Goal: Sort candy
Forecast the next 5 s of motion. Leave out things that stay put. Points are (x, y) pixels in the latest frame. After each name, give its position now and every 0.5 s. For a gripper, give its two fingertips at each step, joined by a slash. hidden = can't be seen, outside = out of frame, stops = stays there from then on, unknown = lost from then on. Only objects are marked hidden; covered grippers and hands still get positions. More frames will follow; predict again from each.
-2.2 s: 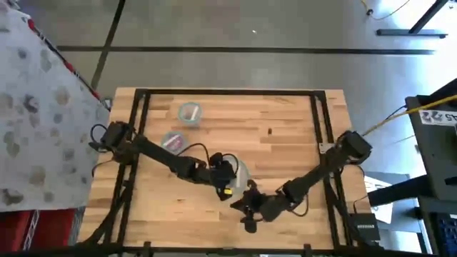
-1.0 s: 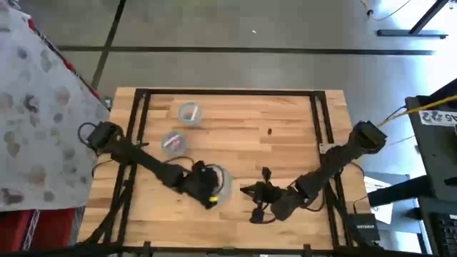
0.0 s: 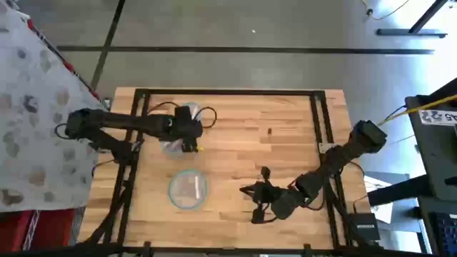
small clear candy container: (190, 116) (197, 116) (204, 117) (212, 123) (227, 150) (237, 163) (239, 183) (242, 188) (245, 190) (243, 191) (239, 189)
small teal-rimmed lid: (190, 113) (197, 114) (204, 115) (213, 121) (228, 148) (237, 161) (239, 182) (243, 187) (246, 189) (243, 189) (239, 187)
robot's left gripper: (195, 123)/(196, 133) (191, 116)/(193, 124) (195, 120)/(196, 121) (215, 139)/(215, 140) (230, 174)/(230, 174) (236, 156)/(236, 157) (246, 185)/(245, 185) (243, 191)/(243, 191) (243, 193)/(243, 194) (244, 194)/(244, 194) (239, 190)/(239, 191)
robot's right gripper: (240, 190)/(240, 190) (241, 191)/(241, 190) (241, 191)/(241, 191) (251, 199)/(251, 199) (267, 196)/(267, 196) (261, 183)/(261, 183) (262, 200)/(262, 197) (248, 206)/(249, 198) (244, 208)/(244, 200) (248, 226)/(245, 217) (259, 191)/(259, 183)

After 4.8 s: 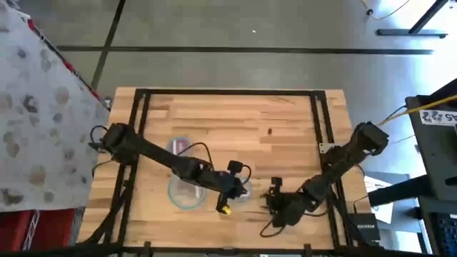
robot's left gripper: (246, 192)/(246, 192) (234, 188)/(234, 188) (243, 180)/(243, 180) (237, 185)/(237, 186) (237, 187)/(237, 187) (236, 183)/(236, 183) (242, 185)/(242, 185) (234, 190)/(234, 190) (232, 179)/(232, 179) (245, 189)/(245, 189) (246, 191)/(246, 191)
robot's right gripper: (260, 207)/(260, 199) (249, 180)/(250, 173) (257, 204)/(257, 195) (250, 207)/(251, 199) (245, 198)/(246, 190) (244, 215)/(242, 206) (246, 195)/(246, 186) (242, 181)/(244, 173) (245, 201)/(245, 192) (255, 217)/(256, 208) (265, 202)/(267, 194)

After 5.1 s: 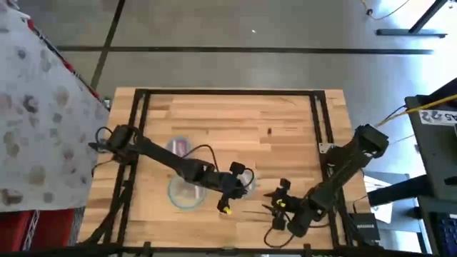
small clear candy container: (244, 186) (246, 184) (247, 185) (247, 185) (248, 179) (251, 171) (253, 163) (253, 163) (252, 163) (252, 164) (250, 167)
small teal-rimmed lid: (244, 183) (247, 182) (247, 183) (247, 182) (248, 176) (251, 168) (254, 159) (254, 160) (252, 160) (252, 161) (250, 164)
robot's left gripper: (247, 191)/(247, 191) (246, 187)/(246, 187) (245, 186)/(245, 186) (247, 185)/(247, 185) (236, 177)/(236, 177) (249, 180)/(249, 180) (249, 162)/(249, 162) (249, 168)/(249, 168) (245, 163)/(245, 163) stops
robot's right gripper: (263, 205)/(265, 197) (256, 201)/(256, 193) (250, 206)/(249, 198) (249, 214)/(248, 206) (253, 191)/(255, 184) (265, 173)/(268, 166) (266, 173)/(269, 166) (266, 161)/(270, 154) (264, 185)/(266, 177) (265, 153)/(269, 146) (259, 185)/(258, 177)

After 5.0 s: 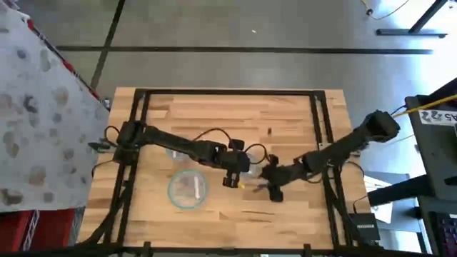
small clear candy container: (250, 167) (251, 169) (252, 170) (253, 172) (252, 173) (250, 176) (248, 179) (244, 182) (239, 187) stops
small teal-rimmed lid: (250, 164) (251, 166) (252, 168) (253, 169) (252, 170) (250, 173) (248, 176) (246, 177) (242, 176) (237, 163) (234, 144)
robot's left gripper: (244, 165)/(244, 166) (244, 166)/(244, 166) (244, 169)/(244, 169) (248, 171)/(248, 171) (247, 170)/(247, 171) (246, 174)/(246, 174) (246, 178)/(246, 178) (244, 176)/(244, 176) (236, 169)/(236, 169) (220, 191)/(220, 191) (209, 185)/(209, 185)
robot's right gripper: (259, 185)/(258, 177) (258, 164)/(261, 157) (259, 191)/(259, 183) (255, 189)/(255, 181) (253, 204)/(251, 196) (256, 198)/(254, 191) (249, 193)/(248, 186) (246, 191)/(246, 190) (241, 186)/(241, 186) (235, 165)/(235, 165) (230, 140)/(230, 140)

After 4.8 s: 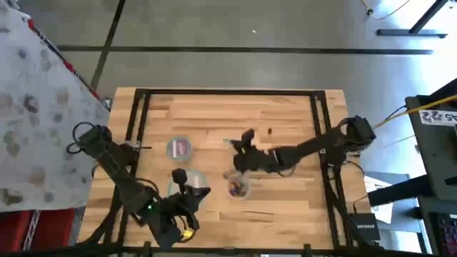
robot's right gripper: (231, 142)/(231, 142) (230, 150)/(230, 147) (260, 140)/(263, 130) (269, 133)/(277, 128) (267, 134)/(272, 131) (264, 144)/(265, 144) (252, 180)/(252, 180) (242, 190)/(242, 186) (250, 171)/(249, 160) (249, 158)/(247, 148) (242, 158)/(240, 150)

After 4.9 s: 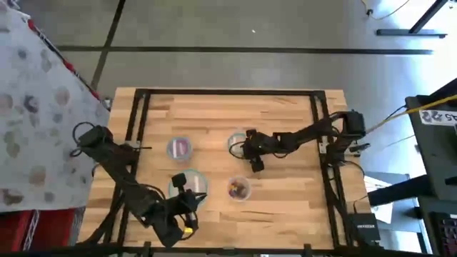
small teal-rimmed lid: (239, 144) (243, 143) (247, 146) (251, 148) (252, 150) (253, 151) (247, 164) (249, 154) stops
robot's right gripper: (242, 157)/(241, 148) (244, 155)/(244, 154) (251, 157)/(251, 157) (248, 163)/(248, 155) (245, 156)/(245, 154) (251, 157)/(251, 156) (244, 191)/(244, 191) (253, 182)/(252, 181) (261, 171)/(258, 160) (255, 166)/(253, 158) (251, 165)/(251, 165)

